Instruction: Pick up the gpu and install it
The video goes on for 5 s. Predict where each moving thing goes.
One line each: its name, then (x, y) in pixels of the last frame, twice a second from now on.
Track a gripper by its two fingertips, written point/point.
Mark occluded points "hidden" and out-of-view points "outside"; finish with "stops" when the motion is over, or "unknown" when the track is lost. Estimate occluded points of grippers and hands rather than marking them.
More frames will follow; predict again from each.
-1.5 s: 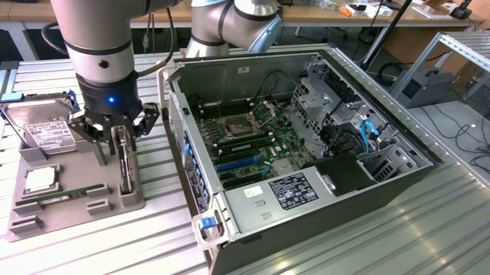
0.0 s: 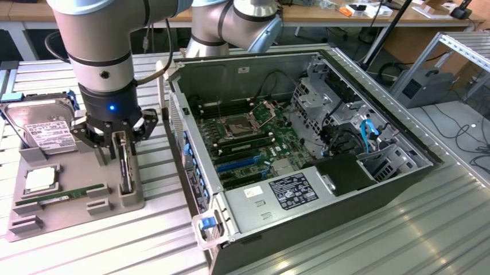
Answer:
gripper: (132, 152)/(114, 156) (128, 153)/(118, 155) (128, 153)/(118, 155) (128, 153)/(118, 155) (128, 153)/(118, 155) (127, 152)/(117, 153) (127, 150)/(117, 152) (127, 149)/(117, 151) (126, 147)/(116, 149) stops

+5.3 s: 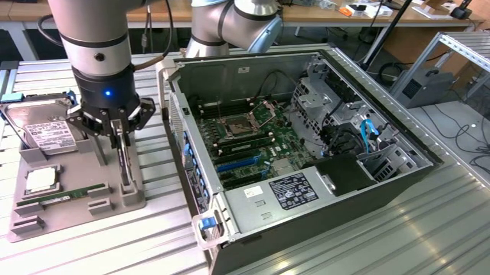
graphics card: (124, 156) (124, 154) (123, 153) (122, 151) (122, 150) (122, 149) (122, 147) (121, 146) (121, 144) stops
gripper: (125, 143)/(115, 144) (125, 141)/(115, 143) (124, 140)/(114, 141) (124, 138)/(114, 140) (124, 137)/(113, 138) (123, 135)/(113, 137) (123, 133)/(112, 135) (122, 132)/(112, 134) (122, 131)/(112, 132) stops

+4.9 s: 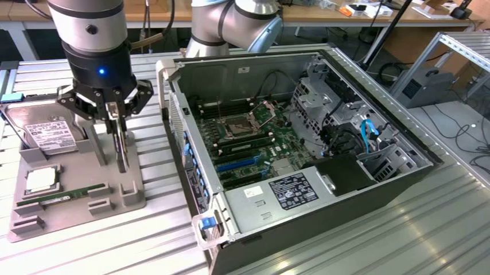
graphics card: (120, 141) (120, 140) (119, 138) (119, 136) (118, 134) (118, 133) (117, 131) (117, 130) (116, 128) stops
gripper: (121, 128)/(111, 129) (121, 126)/(110, 128) (120, 124)/(109, 125) (120, 122)/(109, 123) (119, 120)/(109, 121) (119, 118)/(108, 119) (119, 117)/(108, 118) (118, 115)/(107, 117) (118, 114)/(107, 115) stops

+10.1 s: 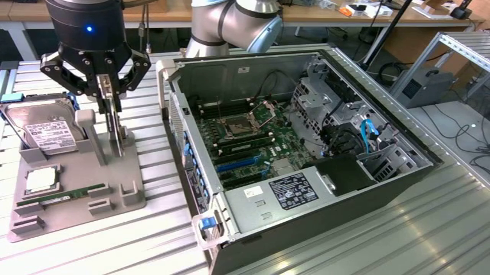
graphics card: (113, 120) (113, 119) (112, 116) (112, 114) (111, 113) (111, 111) (111, 110) (110, 109) stops
gripper: (116, 107)/(104, 108) (115, 106)/(103, 107) (115, 103)/(103, 104) (114, 101)/(102, 103) (114, 100)/(102, 101) (113, 98)/(101, 99) (113, 97)/(101, 98) (113, 95)/(100, 96) stops

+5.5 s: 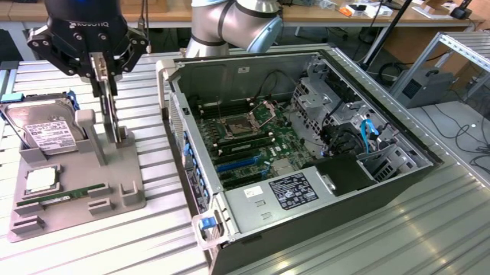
graphics card: (109, 104) (109, 103) (108, 101) (108, 100) (108, 99) (107, 98) (107, 97) stops
gripper: (112, 91)/(99, 92) (111, 90)/(98, 91) (111, 88)/(98, 89) (111, 87)/(98, 88) (110, 86)/(97, 87) (110, 85)/(97, 86) (110, 84)/(97, 85) (110, 83)/(96, 84) stops

